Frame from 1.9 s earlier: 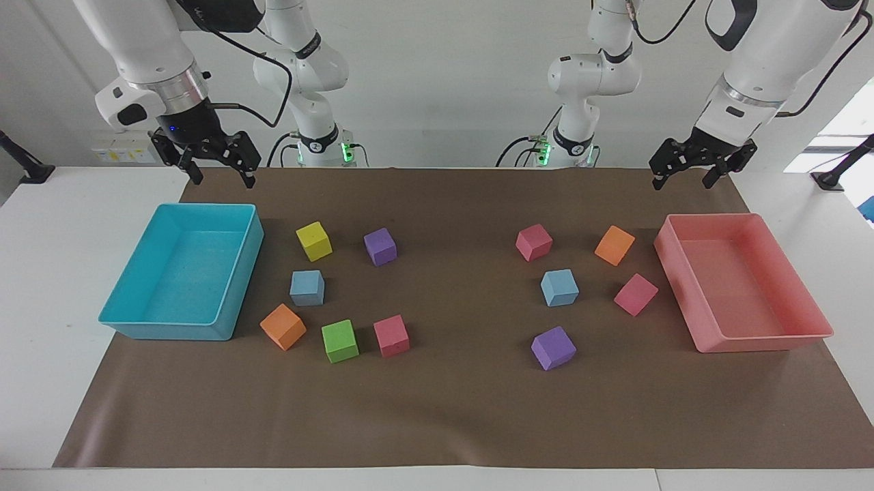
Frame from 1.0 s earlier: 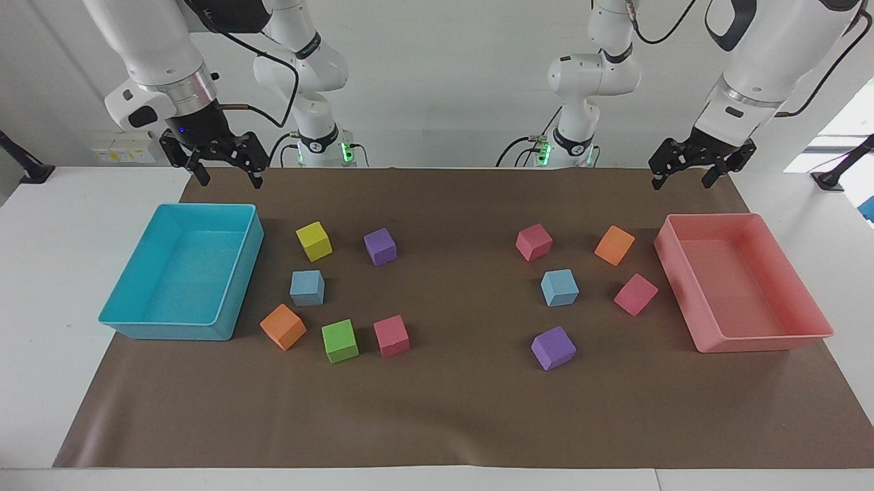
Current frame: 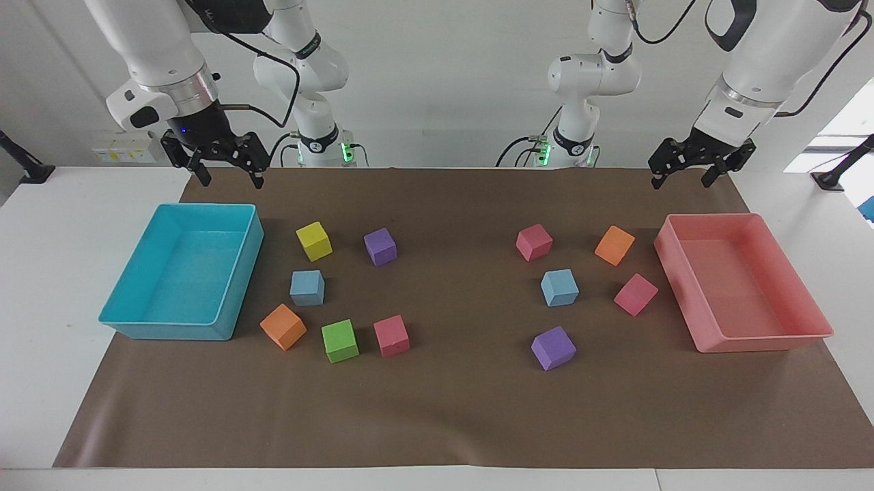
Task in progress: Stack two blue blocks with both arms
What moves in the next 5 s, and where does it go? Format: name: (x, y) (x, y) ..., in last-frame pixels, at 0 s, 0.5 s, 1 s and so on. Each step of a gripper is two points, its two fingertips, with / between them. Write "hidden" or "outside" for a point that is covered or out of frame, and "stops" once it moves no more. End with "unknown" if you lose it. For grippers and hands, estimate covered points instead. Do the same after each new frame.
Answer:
robot's right gripper: (208, 183)/(257, 186) (210, 183)/(259, 185) (210, 183)/(259, 185) (211, 185)/(260, 188) (218, 200)/(265, 203) (237, 233)/(280, 235) (252, 255)/(292, 258) (271, 274)/(310, 276) (277, 286)/(315, 288) (287, 289)/(324, 290) (290, 289)/(328, 290)

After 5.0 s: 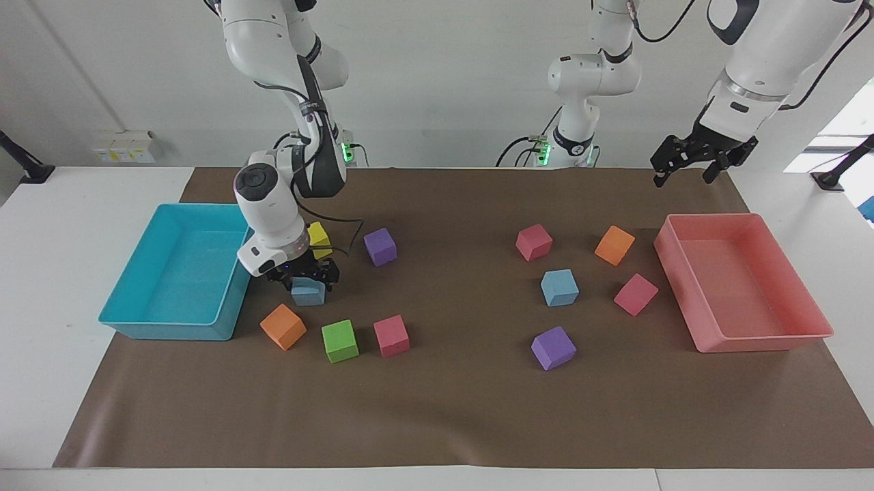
blue block: (309, 288) (307, 288) (308, 288) (310, 288) (311, 288) (310, 285) (329, 277) (388, 268) (442, 262) (460, 261) (463, 264)
robot's right gripper: (290, 289)/(328, 290) (289, 288)/(327, 289) (291, 286)/(328, 287) (298, 288)/(322, 289) (298, 288)/(320, 289) (301, 275)/(324, 275) (327, 274)/(351, 272) (382, 265)/(406, 260) (435, 262)/(457, 258) (449, 262)/(471, 260) (451, 267)/(473, 266)

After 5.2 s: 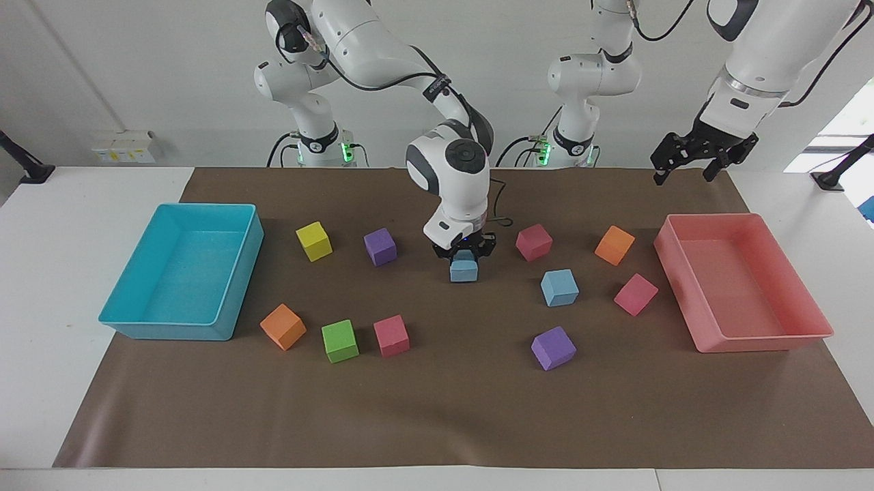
robot's left gripper: (663, 181)/(709, 177) (663, 181)/(709, 177) (662, 181)/(709, 177) (660, 181)/(706, 177) (642, 176)/(689, 173) (618, 178)/(664, 175) (606, 181)/(651, 178) (602, 183)/(646, 181) (574, 212)/(615, 210) (556, 232)/(594, 229) (544, 253)/(581, 249)
robot's right gripper: (454, 265)/(475, 265) (457, 263)/(478, 263) (453, 264)/(480, 264) (450, 260)/(487, 261) (419, 260)/(458, 262) (413, 271)/(441, 267) (432, 271)/(432, 271) stops

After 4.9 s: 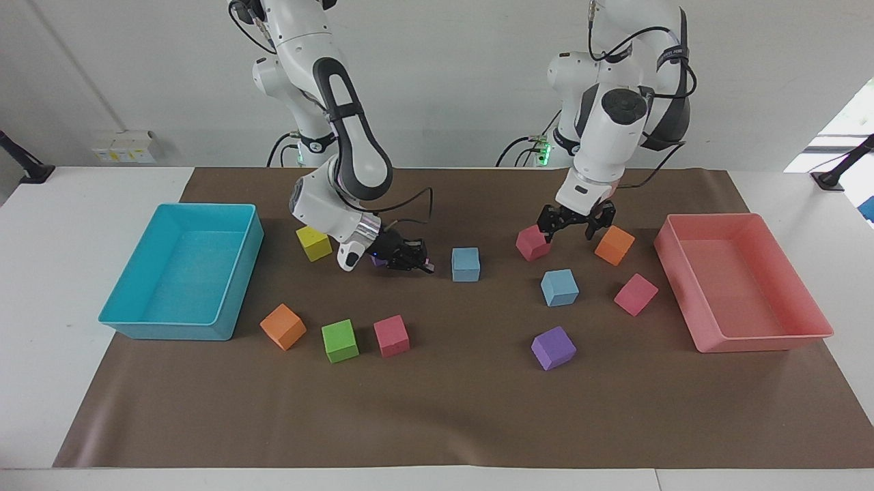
blue block: (560, 288) (560, 288) (560, 288) (560, 288) (560, 288) (560, 288) (560, 288) (560, 288) (562, 288) (553, 280) (529, 260)
robot's left gripper: (545, 249)/(582, 245) (543, 261)/(580, 257) (543, 271)/(579, 268) (544, 277)/(580, 274) (543, 283)/(579, 279) (542, 287)/(578, 283) (546, 289)/(582, 285) (549, 290)/(577, 287) (551, 291)/(575, 289) (554, 286)/(578, 282) (519, 262)/(544, 257)

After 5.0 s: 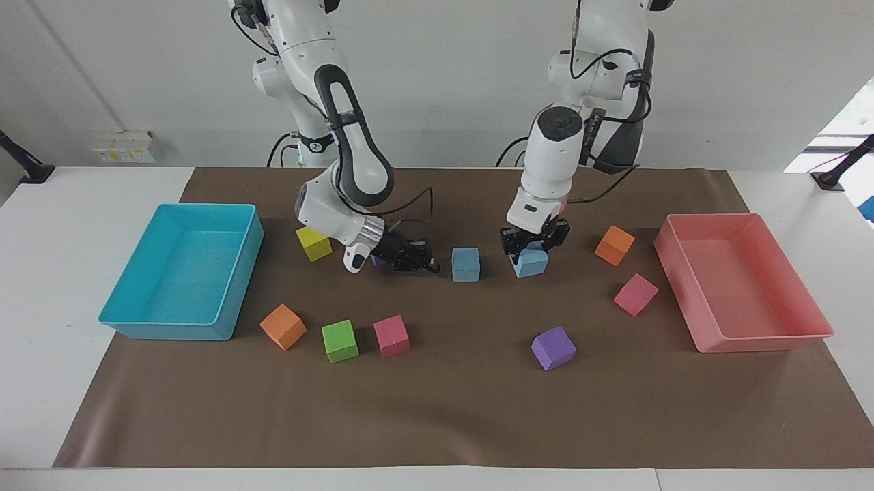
blue block: (529, 259) (497, 247) (486, 244) (473, 248) (468, 249) stops
robot's left gripper: (518, 262)/(543, 257) (485, 249)/(509, 244) (465, 249)/(490, 245) (457, 253)/(481, 249) (456, 252)/(480, 248) (456, 251)/(480, 249) (455, 250)/(480, 250) (456, 251)/(479, 251) (455, 253)/(480, 253) (449, 251)/(485, 251) (448, 250)/(486, 250)

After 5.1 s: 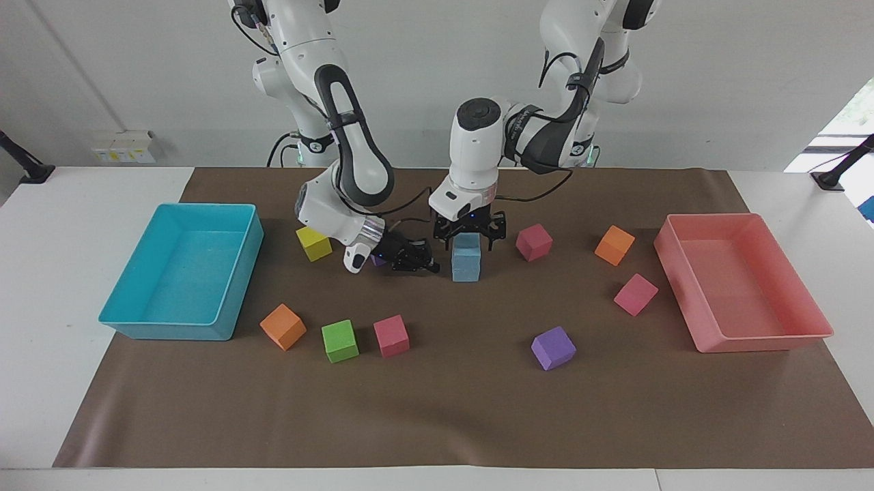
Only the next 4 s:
robot's left gripper: (449, 249)/(488, 249) (486, 239)/(527, 235) (558, 231)/(603, 226) (619, 220)/(665, 214) (648, 204)/(696, 199) stops
robot's right gripper: (438, 271)/(438, 271) (438, 272)/(439, 271) (435, 276)/(435, 276) (408, 281)/(409, 281) (362, 276)/(362, 275) (310, 264)/(320, 261) (250, 233)/(288, 232) (201, 197)/(248, 201) (201, 184)/(247, 190)

